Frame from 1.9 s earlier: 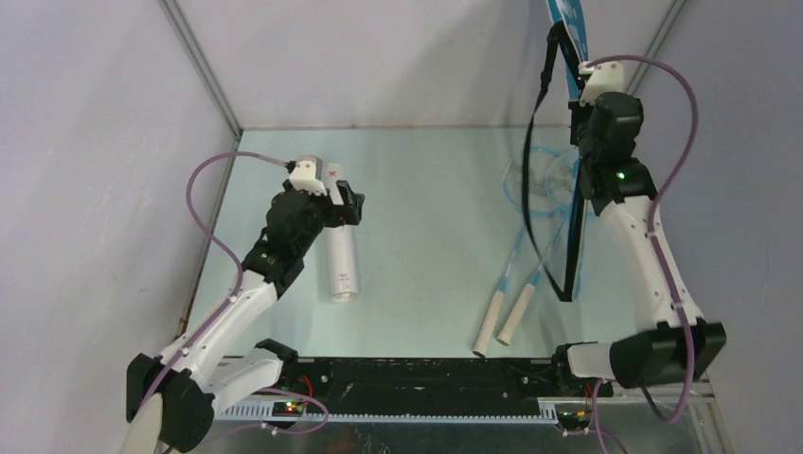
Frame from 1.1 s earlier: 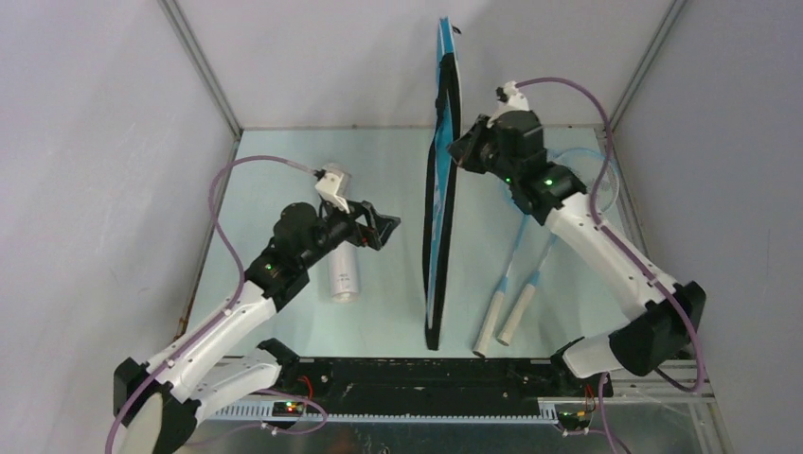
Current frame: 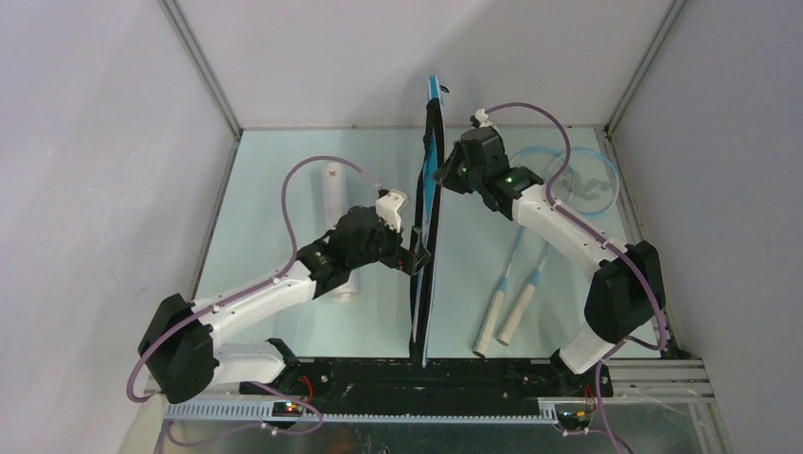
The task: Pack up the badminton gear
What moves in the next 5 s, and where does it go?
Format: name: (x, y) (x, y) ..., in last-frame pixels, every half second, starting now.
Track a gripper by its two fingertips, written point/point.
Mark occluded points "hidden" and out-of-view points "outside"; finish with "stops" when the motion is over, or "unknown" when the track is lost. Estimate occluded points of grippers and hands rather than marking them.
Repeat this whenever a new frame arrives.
blue and black racket bag: (428, 217) (423, 226) (417, 231) (413, 230) (415, 229) (414, 229) (415, 226) (415, 222) (415, 221) (414, 217) (412, 207)
blue badminton racket: (553, 242) (553, 242) (553, 242) (553, 242) (553, 242) (553, 242) (553, 242) (553, 242) (552, 242) (553, 220) (518, 224)
robot's left gripper: (403, 240)/(431, 255) (408, 241)/(424, 248) (407, 236)/(407, 236) (399, 233)/(399, 233) (396, 231)/(396, 231) (398, 230)/(398, 230) (395, 226)/(395, 226) (389, 219)/(389, 219) (393, 218)/(393, 218) (393, 218)/(393, 218) (389, 209)/(389, 209)
robot's right gripper: (436, 176)/(436, 177) (433, 180)/(434, 180) (422, 185)/(445, 190) (420, 197)/(444, 200) (435, 205)/(462, 209) (452, 219)/(478, 224) (518, 224)/(544, 237) (548, 240)/(568, 253) (549, 236)/(557, 241) (558, 231)/(558, 231) (523, 222)/(523, 222)

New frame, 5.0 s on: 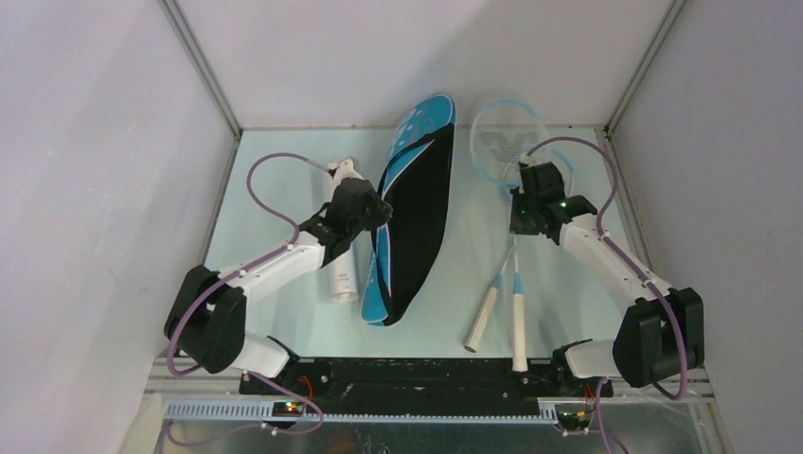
blue and black racket bag: (412, 206) (412, 203) (410, 203) (412, 206) (405, 210) (411, 220) (410, 222) stops
blue badminton racket: (513, 226) (481, 254) (482, 274) (465, 263) (440, 232) (425, 210) (416, 211) (411, 214) (407, 217) stops
robot's left gripper: (389, 206)/(389, 206) (391, 202)/(391, 202) (392, 203)/(392, 203) (399, 206)/(399, 206) (412, 219)/(412, 219) (425, 230)/(425, 230) (422, 231)/(422, 231) (414, 236)/(414, 236) (414, 233)/(414, 233) (411, 226)/(411, 226) (407, 234)/(407, 234)
robot's right gripper: (515, 226)/(515, 226) (481, 257)/(482, 257) (480, 273)/(480, 273) (467, 271)/(467, 271) (438, 230)/(438, 230) (423, 203)/(423, 203) (415, 204)/(415, 204) (408, 210)/(408, 210) (405, 209)/(412, 210) (433, 189)/(469, 192) (484, 217)/(517, 229)

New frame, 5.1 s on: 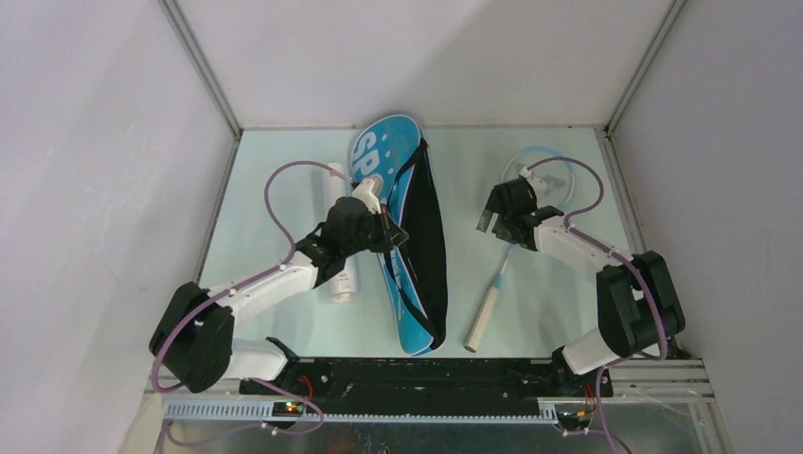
blue badminton racket: (514, 242) (514, 240) (514, 238) (499, 248) (473, 264) (450, 263) (419, 244) (412, 235) (411, 227) stops
robot's left gripper: (407, 234)/(407, 234) (407, 234)/(407, 234) (407, 233)/(407, 233) (401, 229)/(401, 229) (399, 228)/(399, 228) (403, 232)/(403, 232) (414, 243)/(414, 243) (424, 249)/(424, 249) (420, 241)/(420, 241) (418, 243)/(418, 243) (419, 236)/(419, 236)
robot's right gripper: (486, 226)/(519, 238) (500, 250)/(520, 260) (511, 258)/(511, 258) (506, 252)/(506, 252) (480, 284)/(480, 284) (455, 280)/(455, 279) (422, 254)/(422, 254) (416, 241)/(416, 241) (415, 230)/(415, 230) (419, 226)/(419, 226) (408, 210)/(423, 214)

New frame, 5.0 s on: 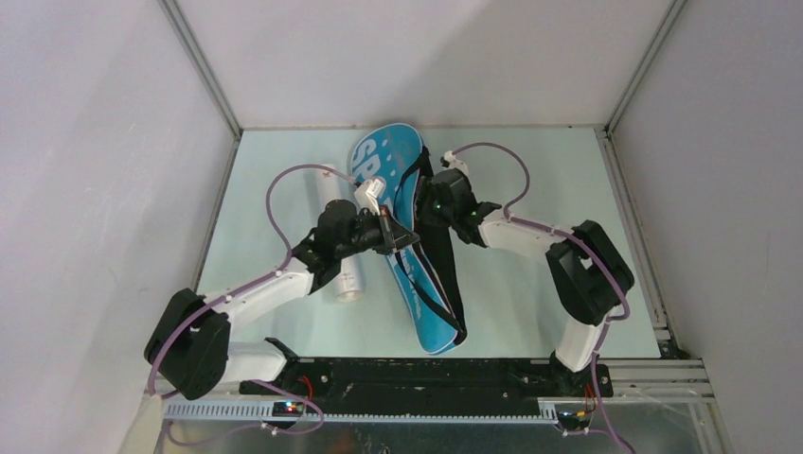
blue and black racket bag: (408, 229) (406, 232) (405, 240) (402, 247) (396, 257) (393, 251) (408, 199) (412, 165) (435, 196) (456, 229) (466, 241)
blue badminton racket: (406, 228) (405, 231) (404, 239) (400, 246) (395, 256) (393, 250) (405, 200) (412, 171) (432, 198) (447, 227) (458, 236)
blue badminton racket: (409, 227) (409, 231) (406, 239) (403, 246) (397, 256) (395, 250) (406, 200) (413, 171) (433, 199) (448, 231) (458, 240)
robot's left gripper: (418, 236)/(418, 236) (414, 243)/(414, 243) (412, 249)/(412, 249) (410, 250)/(410, 250) (399, 256)/(399, 256) (395, 258)/(395, 258) (412, 238)/(412, 238) (448, 202)/(448, 202) (411, 223)/(440, 228) (325, 165)/(360, 192) (339, 176)/(349, 216)
robot's right gripper: (408, 209)/(425, 213) (432, 202)/(464, 207) (432, 220)/(458, 227) (423, 225)/(435, 228) (420, 227)/(435, 228) (412, 233)/(412, 233) (418, 141)/(418, 141) (420, 102)/(420, 102) (439, 163)/(439, 163) (445, 176)/(445, 176) (443, 190)/(443, 190)

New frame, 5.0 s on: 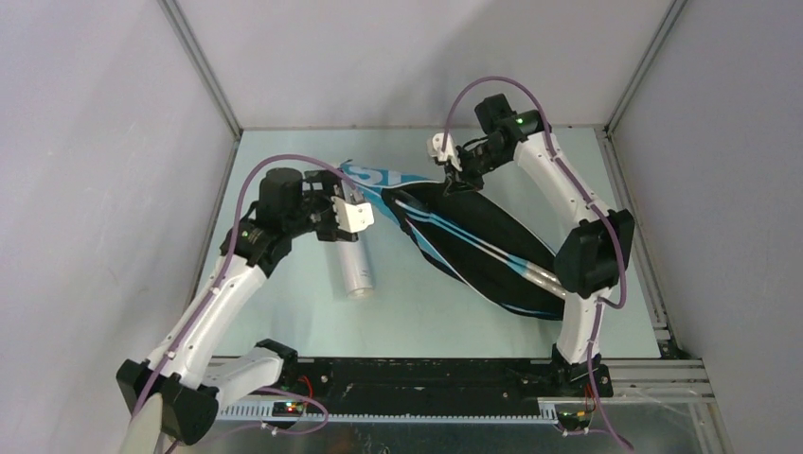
blue and black racket bag: (467, 241) (471, 248) (478, 256) (475, 237) (464, 202) (461, 196) (464, 198) (467, 201) (468, 202) stops
blue badminton racket: (459, 236) (463, 243) (471, 253) (468, 236) (458, 203) (457, 197) (459, 199) (462, 201) (463, 202) stops
blue badminton racket: (459, 240) (463, 247) (471, 256) (468, 239) (458, 206) (457, 201) (459, 203) (462, 204) (463, 206) stops
white shuttlecock tube: (350, 232) (348, 232) (343, 233) (331, 236) (314, 240) (309, 241) (313, 240) stops
robot's left gripper: (339, 175)/(349, 215) (355, 191)/(354, 229) (358, 198)/(356, 234) (357, 219)/(357, 221) (349, 218)/(349, 218) (351, 223)/(351, 224) (353, 223)/(353, 223) stops
robot's right gripper: (443, 192)/(443, 192) (436, 203)/(436, 203) (440, 217)/(440, 217) (437, 208)/(436, 207) (431, 201)/(441, 169) (424, 209)/(443, 179) (417, 210)/(435, 180) (438, 219)/(459, 187) (432, 225)/(452, 197) (395, 227)/(412, 195) (378, 217)/(395, 189)

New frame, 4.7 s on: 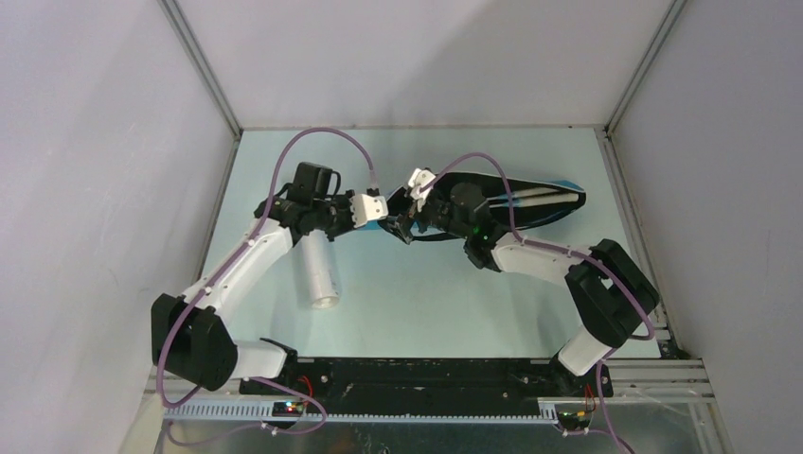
robot's right gripper: (383, 220)/(401, 189) (373, 218)/(392, 190) (373, 213)/(390, 193) (384, 213)/(385, 212) (411, 219)/(411, 218) (411, 226)/(415, 221) (381, 225)/(393, 204) (373, 214)/(383, 202) (390, 215)/(391, 214) (404, 220)/(404, 220) (441, 225)/(441, 225)

